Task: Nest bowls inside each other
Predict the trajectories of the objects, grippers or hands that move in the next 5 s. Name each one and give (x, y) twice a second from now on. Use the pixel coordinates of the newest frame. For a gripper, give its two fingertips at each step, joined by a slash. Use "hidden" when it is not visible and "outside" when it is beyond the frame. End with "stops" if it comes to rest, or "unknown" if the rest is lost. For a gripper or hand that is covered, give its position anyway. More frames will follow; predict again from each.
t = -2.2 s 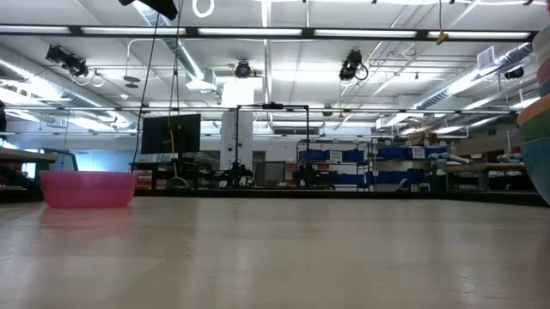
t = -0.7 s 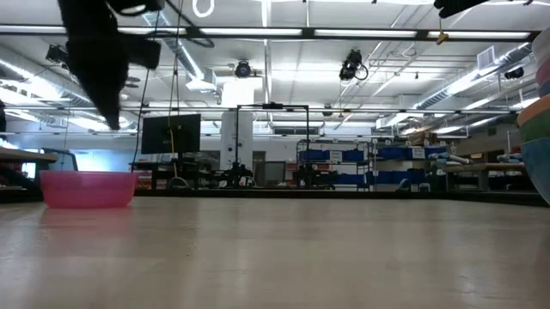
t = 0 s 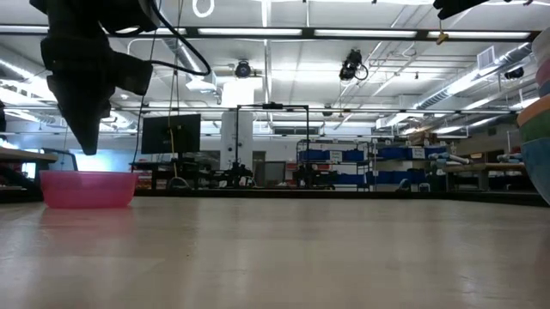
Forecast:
translucent pink bowl: (88, 189) (88, 189) (87, 189) (119, 160) (270, 42) (388, 16) (473, 4) (502, 1) (523, 5) (528, 18) hidden
robot's left gripper: (90, 153)/(89, 149) (90, 168)/(89, 165) (84, 197)/(83, 197) (94, 196)/(94, 196) (272, 5)/(272, 5) outside outside outside outside outside outside
robot's right gripper: (437, 9)/(440, 18) (439, 10)/(442, 19) (438, 10)/(442, 18) (438, 10)/(442, 18) (432, 22)/(437, 27) (433, 35)/(441, 36) (432, 43)/(441, 43) stops

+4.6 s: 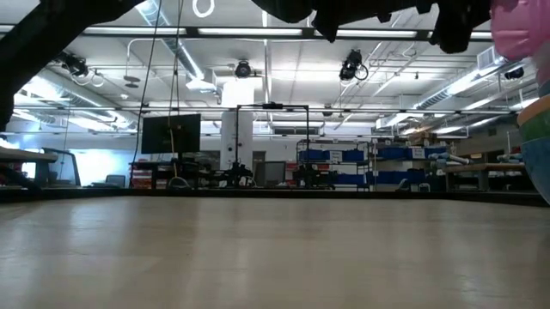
robot's left gripper: outside outside outside outside outside outside outside outside outside (140, 46)/(138, 44) (148, 76)/(146, 74)
robot's right gripper: (433, 44)/(441, 43) (432, 45)/(440, 44) (433, 45)/(441, 44) (414, 20)/(419, 23) outside outside outside outside outside (472, 21)/(454, 31) (461, 63)/(445, 70)

